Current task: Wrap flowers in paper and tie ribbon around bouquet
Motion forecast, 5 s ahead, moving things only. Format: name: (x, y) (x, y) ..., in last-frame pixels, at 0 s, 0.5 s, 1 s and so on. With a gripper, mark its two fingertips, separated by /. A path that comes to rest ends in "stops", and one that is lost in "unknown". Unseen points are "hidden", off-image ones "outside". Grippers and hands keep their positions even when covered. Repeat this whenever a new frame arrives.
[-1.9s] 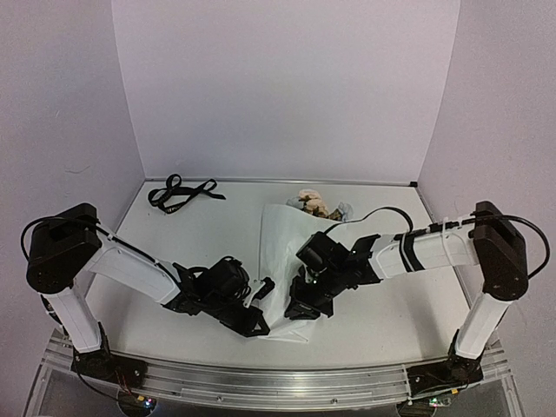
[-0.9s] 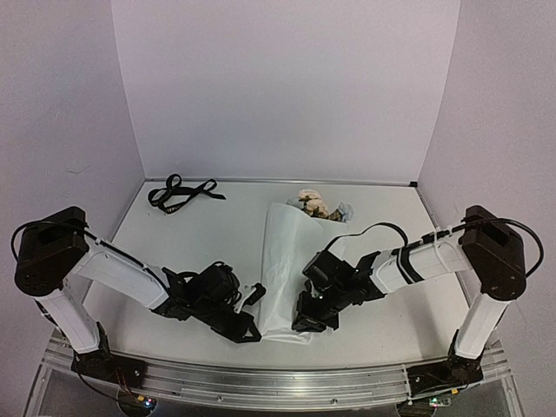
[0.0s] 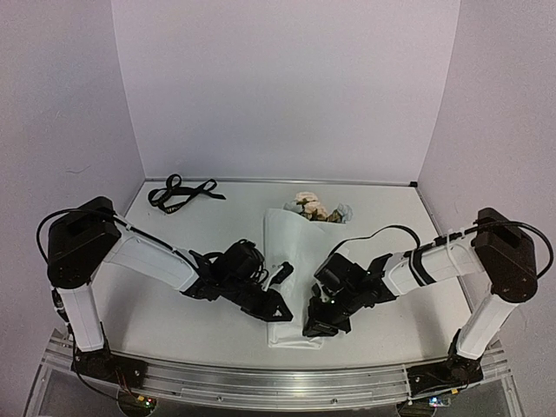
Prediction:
robot's left gripper: (287, 317)/(291, 318) (278, 305)/(282, 305) (271, 282)/(275, 281) (261, 256)/(265, 254) (255, 229)/(259, 226) (251, 228)/(257, 226) (284, 302)/(288, 302) (287, 314)/(291, 315) stops
robot's right gripper: (305, 334)/(308, 335) (306, 334)/(308, 335) (306, 334)/(308, 335) (306, 334)/(309, 335) (307, 335)/(309, 335) (312, 335)/(315, 336) (319, 330)/(322, 331) (328, 339)/(332, 340) (328, 340)/(331, 341) (325, 344)/(326, 344) (321, 330)/(325, 330)

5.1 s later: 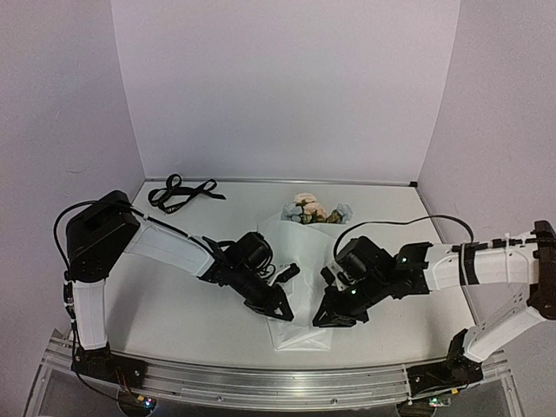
robot's left gripper: (288, 319)/(292, 320) (288, 320)/(293, 321) (276, 325)/(280, 327) (282, 340)/(285, 341) (283, 340)/(286, 342) (284, 348)/(287, 349) (273, 353)/(276, 354) (282, 326)/(286, 327) (276, 314)/(281, 314) (267, 291)/(272, 288) (261, 255)/(266, 251)
robot's right gripper: (314, 324)/(318, 324) (312, 333)/(316, 333) (313, 336)/(316, 337) (311, 333)/(316, 335) (309, 332)/(312, 333) (310, 336)/(312, 337) (309, 335)/(311, 336) stops

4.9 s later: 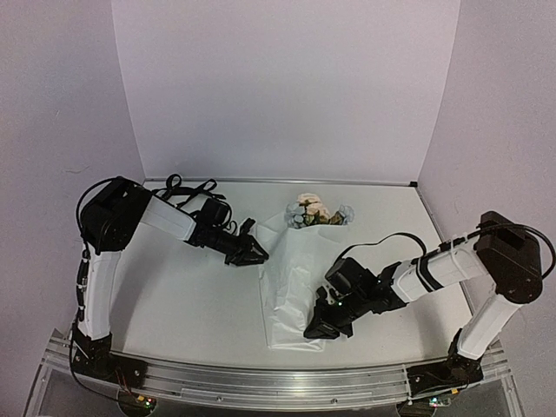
white wrapping paper: (300, 275) (299, 275) (300, 276) (300, 276) (300, 277) (300, 277) (298, 275) (297, 272) (295, 263) stops
peach and blue flowers: (312, 242) (312, 242) (312, 242) (312, 242) (312, 242) (312, 242) (310, 239) (309, 237) (306, 229) stops
robot's left gripper: (263, 261)/(267, 257) (258, 227)/(262, 223) (247, 210)/(254, 205) (293, 270)/(298, 269) (295, 281)/(301, 279) (298, 283)/(304, 281) (299, 279)/(305, 277) (297, 265)/(303, 264) (270, 260)/(276, 258) (264, 259)/(270, 258) (263, 260)/(269, 259)
robot's right gripper: (306, 335)/(307, 336) (304, 335)/(306, 336) (302, 317)/(306, 319) (312, 309)/(316, 310) (327, 320)/(334, 322) (327, 284)/(347, 295) (332, 284)/(342, 290) (333, 280)/(334, 281) (329, 267)/(330, 267) (330, 252)/(343, 262) (313, 235)/(329, 247)

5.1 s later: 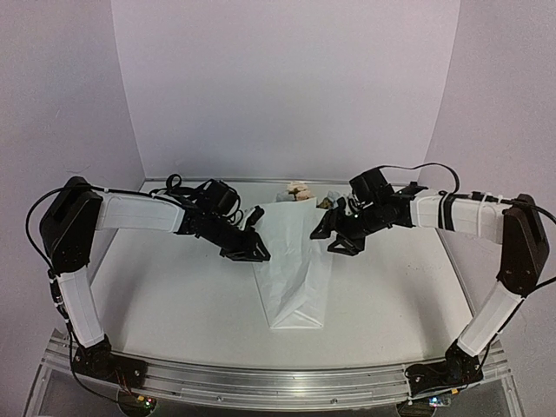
white wrapping paper: (295, 260) (295, 260) (296, 260) (298, 259) (300, 259) (301, 260) stops
robot's left gripper: (263, 260)/(269, 259) (264, 261)/(270, 260) (272, 280)/(278, 280) (279, 310)/(285, 311) (284, 325)/(289, 326) stops
robot's right gripper: (312, 236)/(328, 248) (306, 232)/(314, 238) (330, 266)/(330, 266) (333, 266)/(333, 266) (335, 267)/(335, 267) (323, 263)/(328, 266) (299, 303)/(300, 303) (297, 315)/(297, 315) (297, 320)/(297, 320) (311, 315)/(311, 315) (323, 316)/(323, 316)

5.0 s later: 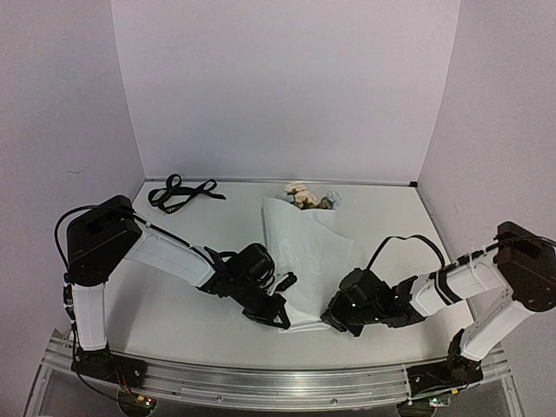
white wrapping paper: (306, 261) (303, 261) (300, 261) (297, 262) stops
black ribbon: (182, 193) (182, 193) (182, 193) (182, 193) (182, 193) (182, 193) (182, 193) (183, 194) (199, 207) (228, 230) (236, 236)
robot's left gripper: (287, 327)/(287, 327) (287, 327)/(288, 328) (278, 318)/(283, 319) (267, 284)/(272, 284) (241, 247)/(251, 246) (180, 194)/(194, 187) (154, 206)/(167, 199) (163, 208)/(166, 207) (190, 186)/(190, 186) (271, 181)/(271, 181) (300, 193)/(300, 193)
robot's right gripper: (323, 316)/(323, 316) (325, 317)/(325, 317) (311, 306)/(312, 307) (309, 302)/(311, 303) (305, 285)/(313, 289) (321, 280)/(342, 287) (349, 281)/(377, 277) (352, 285)/(380, 280) (347, 280)/(374, 276) (322, 270)/(344, 256) (293, 245)/(315, 224)

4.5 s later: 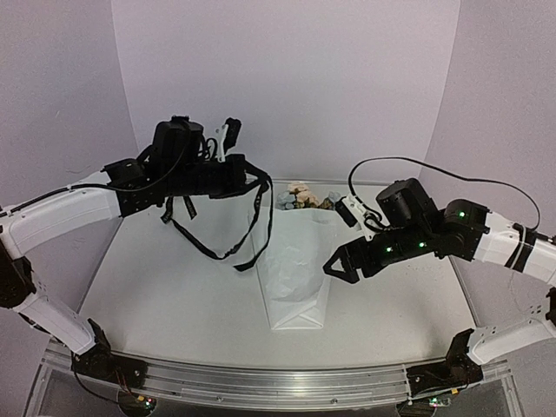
black ribbon: (228, 230) (236, 236) (245, 241) (260, 255) (279, 277) (286, 281) (286, 277) (284, 272) (285, 282) (285, 289) (283, 295)
robot's left gripper: (266, 178)/(266, 178) (300, 193)/(300, 193) (298, 186)/(298, 186) (278, 193)/(290, 191) (157, 213)/(173, 205) (164, 224)/(177, 219) (169, 217)/(169, 217) (118, 212)/(118, 212) (106, 259)/(106, 259) (105, 279)/(111, 273) (105, 269)/(125, 246)
robot's right gripper: (324, 269)/(347, 257) (294, 247)/(316, 224) (285, 231)/(303, 216) (342, 223)/(342, 223) (405, 249)/(405, 249) (411, 252)/(411, 252) (423, 251)/(423, 251) (455, 248)/(455, 248) (473, 258)/(473, 258) (473, 277)/(480, 273) (454, 285)/(487, 278)

